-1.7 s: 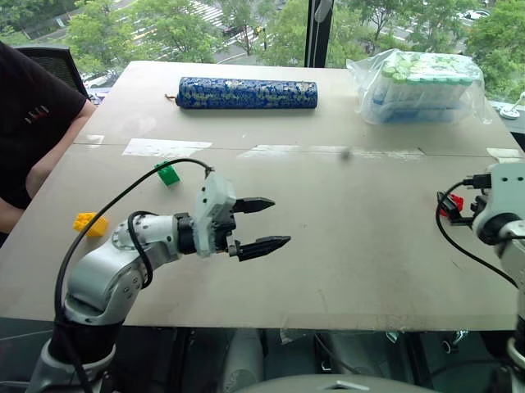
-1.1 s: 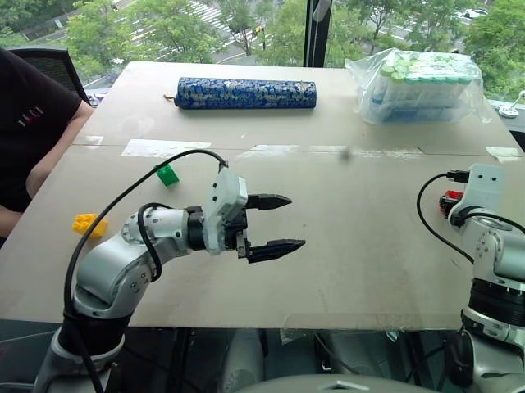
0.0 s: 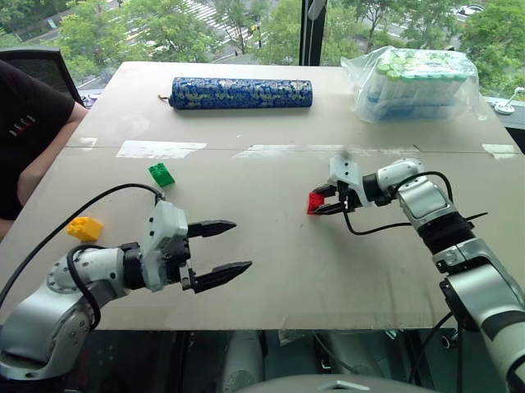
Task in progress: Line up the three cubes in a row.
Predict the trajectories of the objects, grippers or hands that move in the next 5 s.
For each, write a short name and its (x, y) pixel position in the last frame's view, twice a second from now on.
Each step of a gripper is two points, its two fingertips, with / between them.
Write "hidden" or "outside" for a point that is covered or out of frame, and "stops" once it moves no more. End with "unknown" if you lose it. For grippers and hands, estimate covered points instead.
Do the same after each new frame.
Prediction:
red cube: (316, 204) (317, 205) (319, 205) (320, 205) (321, 205) (322, 205) (323, 205) (323, 205) (322, 205) (322, 205) (328, 205)
green cube: (162, 174) (164, 174) (169, 172) (201, 174) (233, 175) (266, 200) (273, 201) (278, 202) (278, 204) (278, 207) (285, 206)
yellow cube: (84, 228) (87, 226) (92, 223) (93, 222) (93, 221) (93, 221) (93, 220) (93, 219) (93, 219) (93, 219) (104, 213)
left gripper: (237, 224)/(253, 262) (194, 202)/(220, 224) (135, 175)/(175, 175) (185, 173)/(213, 177) (235, 170)/(251, 178) (278, 193)/(284, 207) (286, 196)/(288, 210) (292, 197)/(292, 212) (290, 189)/(289, 212) (288, 180)/(287, 211) (284, 188)/(284, 220)
right gripper: (313, 192)/(312, 212) (313, 177)/(310, 208) (314, 161)/(307, 206) (326, 165)/(316, 212) (339, 169)/(325, 217) (362, 182)/(344, 228) (375, 194)/(355, 240) (390, 201)/(370, 246) (390, 202)/(371, 247) (391, 202)/(373, 248) (380, 192)/(363, 238)

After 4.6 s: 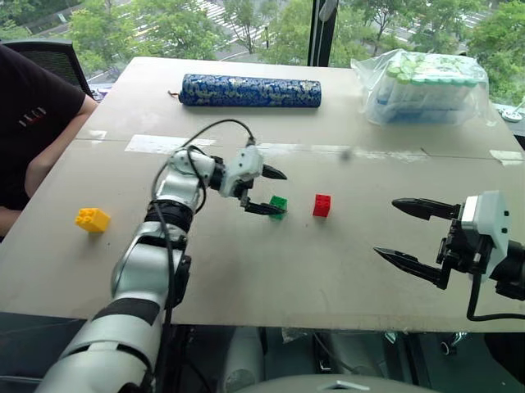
yellow cube: (93, 219) (104, 213) (102, 214) (102, 214) (102, 214) (103, 213) (104, 213) (101, 216) (181, 195) (228, 194) (234, 199)
left gripper: (287, 179)/(286, 211) (285, 190)/(285, 219) (290, 197)/(290, 213) (290, 194)/(290, 212) (290, 191)/(290, 219) (218, 199)/(231, 218) (97, 216)/(134, 218) (84, 212)/(116, 211) (191, 189)/(202, 198) (241, 190)/(244, 204) (248, 195)/(248, 211)
right gripper: (391, 202)/(373, 248) (381, 193)/(364, 240) (386, 199)/(366, 245) (386, 201)/(366, 247) (387, 202)/(367, 247) (370, 199)/(354, 245) (341, 192)/(333, 241) (331, 192)/(326, 242) (343, 194)/(336, 245) (359, 197)/(347, 247) (366, 198)/(353, 247)

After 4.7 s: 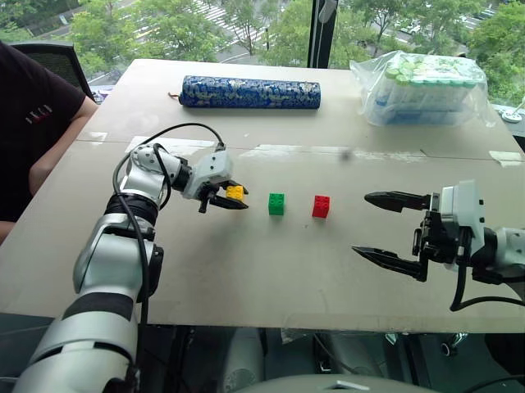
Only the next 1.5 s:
left gripper: (249, 193)/(249, 207) (248, 196)/(247, 213) (223, 192)/(228, 214) (193, 201)/(208, 223)
right gripper: (364, 196)/(351, 246) (368, 198)/(354, 248) (381, 208)/(365, 252) (404, 222)/(382, 258)

